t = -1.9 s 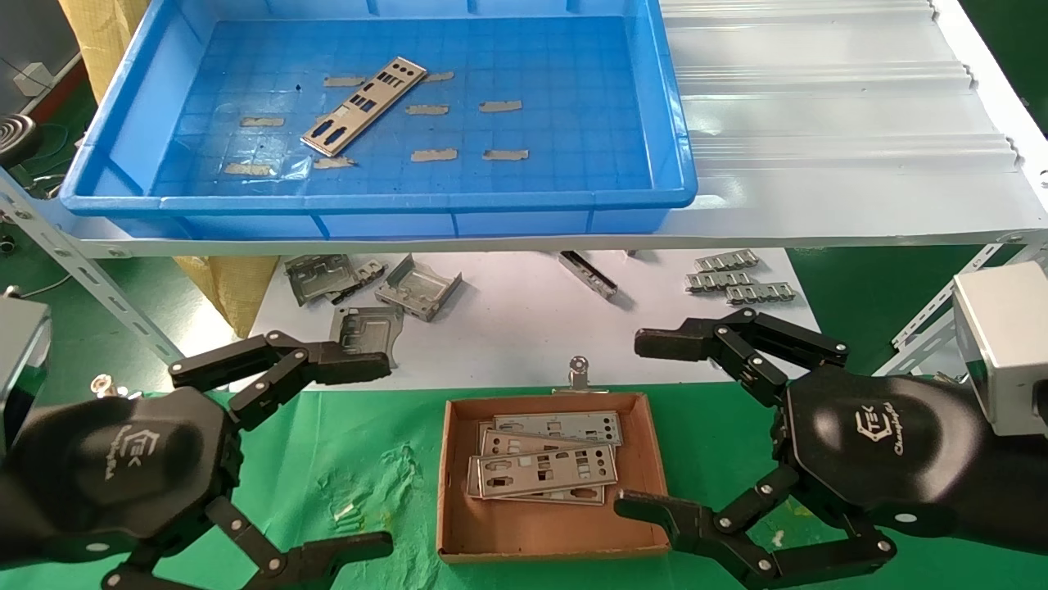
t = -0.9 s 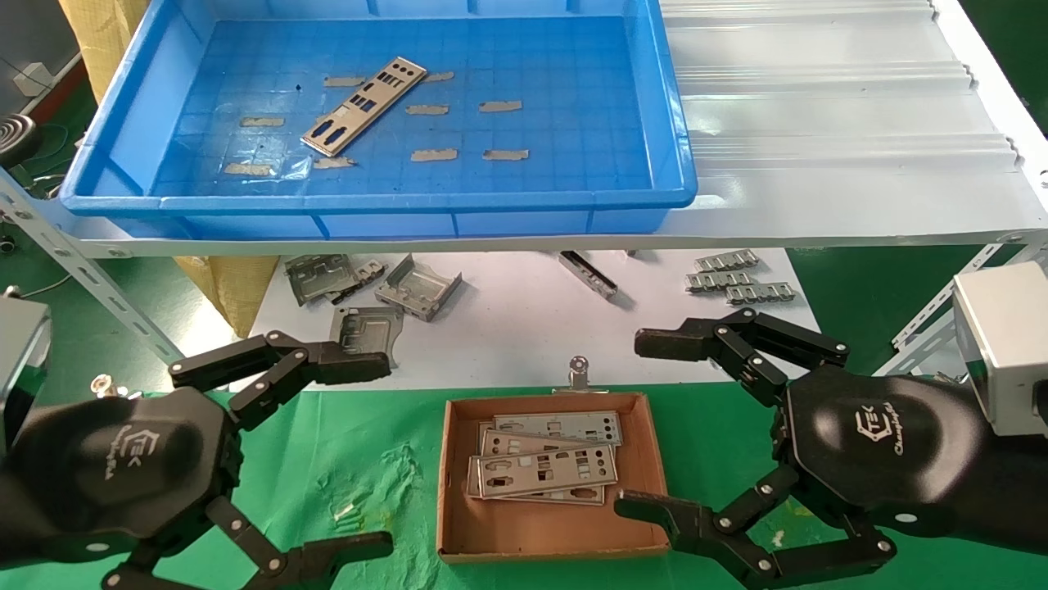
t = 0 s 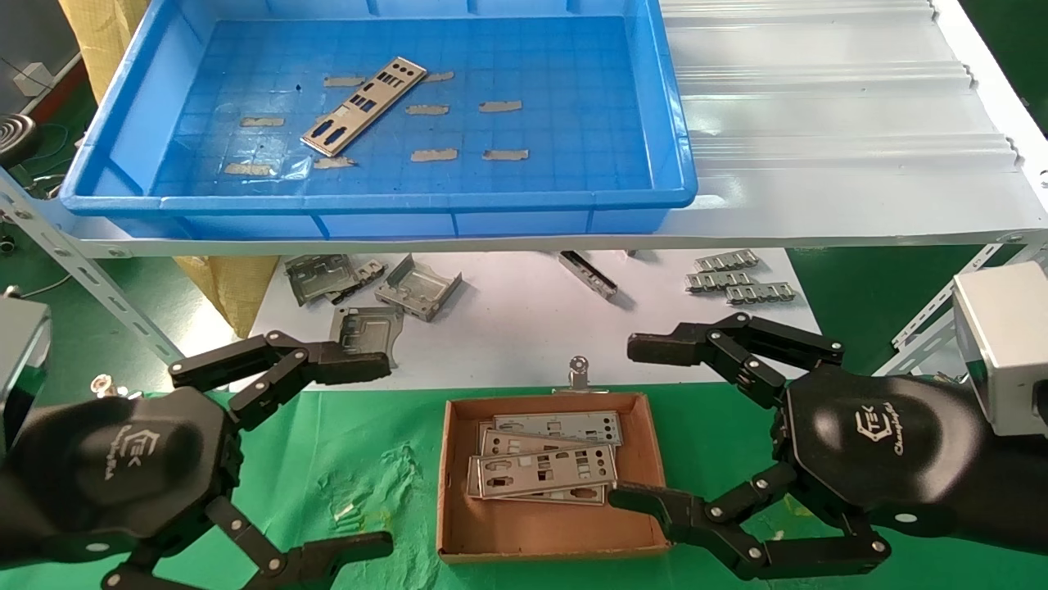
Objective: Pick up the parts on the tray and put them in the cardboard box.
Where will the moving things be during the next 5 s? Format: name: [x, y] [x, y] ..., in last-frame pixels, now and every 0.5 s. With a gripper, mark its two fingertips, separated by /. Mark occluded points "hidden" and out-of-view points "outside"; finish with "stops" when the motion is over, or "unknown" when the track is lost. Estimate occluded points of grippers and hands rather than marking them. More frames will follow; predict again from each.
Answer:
perforated metal plate: [365, 107] [365, 107] [365, 107] [365, 107] [365, 107] [365, 107] [365, 107] [367, 109] [370, 111] [367, 109] [391, 87]
robot's left gripper: [378, 527]/[378, 384] [378, 527]/[378, 384] [379, 526]/[378, 383] [409, 334]/[387, 236] [435, 158]/[399, 96] [416, 101]/[369, 54] [410, 115]/[361, 76] [415, 128]/[369, 92] [410, 121]/[377, 94] [406, 106]/[387, 91] [424, 67]/[407, 51]
robot's right gripper: [621, 498]/[630, 347] [607, 470]/[615, 364] [598, 433]/[602, 393] [598, 417]/[599, 408] [598, 416]/[599, 408] [598, 416]/[599, 408] [598, 417]/[599, 408] [598, 432]/[602, 394] [607, 469]/[615, 365] [621, 498]/[630, 347] [626, 506]/[635, 343]

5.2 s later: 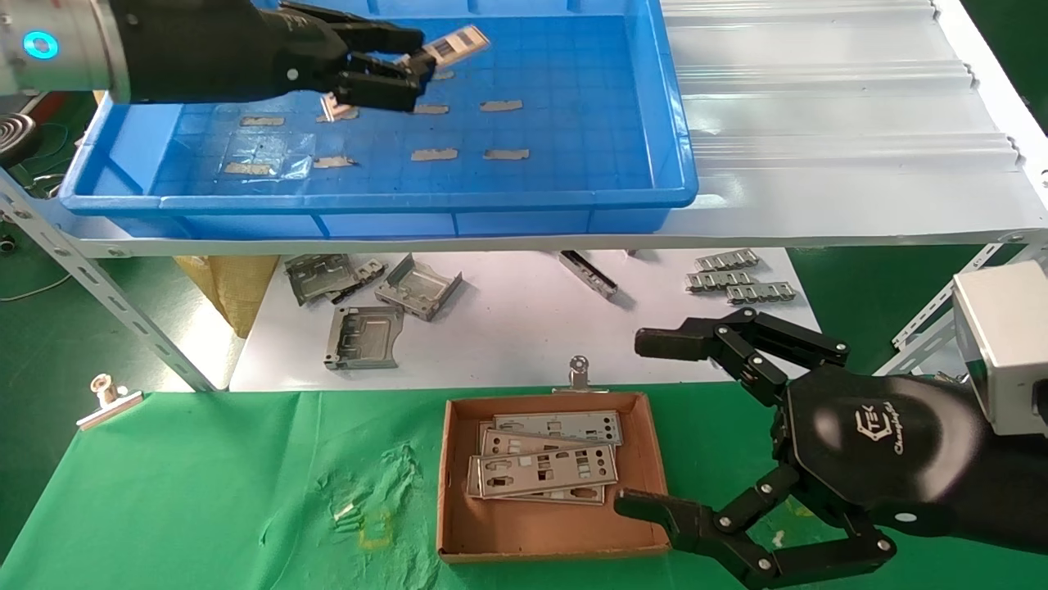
perforated metal plate: [406, 74] [432, 174] [458, 275] [483, 362] [505, 391] [528, 420] [542, 437] stops
robot's left gripper: [443, 66]/[428, 48] [474, 133]/[466, 108] [483, 243]/[479, 215] [520, 376]/[515, 351] [555, 431]/[549, 409] [562, 452]/[557, 430] [569, 455]/[561, 424] [569, 477]/[560, 417] [572, 492]/[562, 408] [568, 488]/[558, 400] [534, 465]/[522, 376]

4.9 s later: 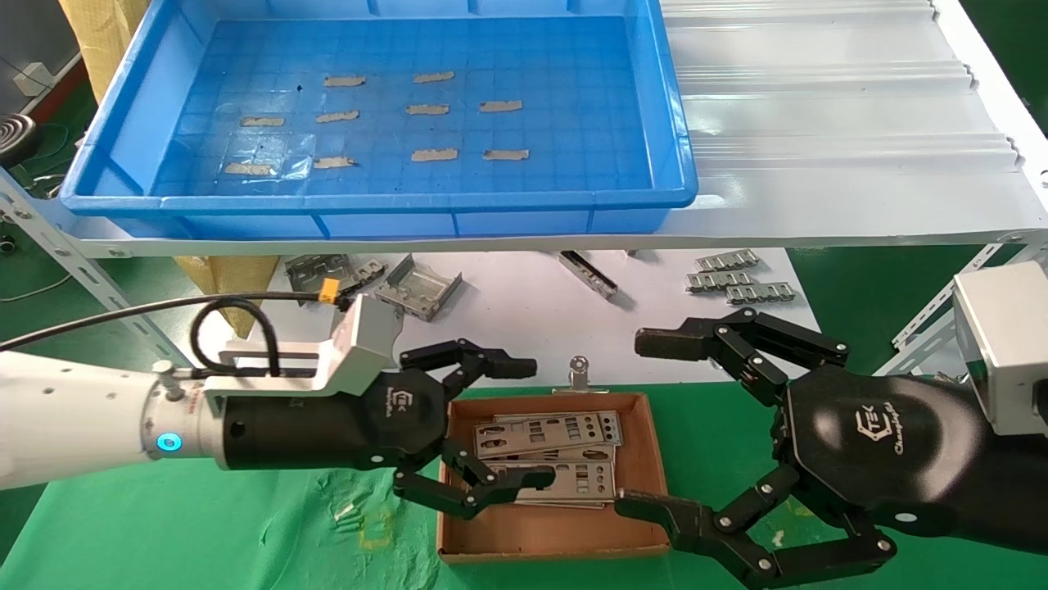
robot's left gripper: [543, 470]/[531, 381] [495, 454]/[482, 360] [442, 461]/[431, 354] [391, 507]/[388, 374] [374, 536]/[375, 389] [378, 529]/[377, 385] stops

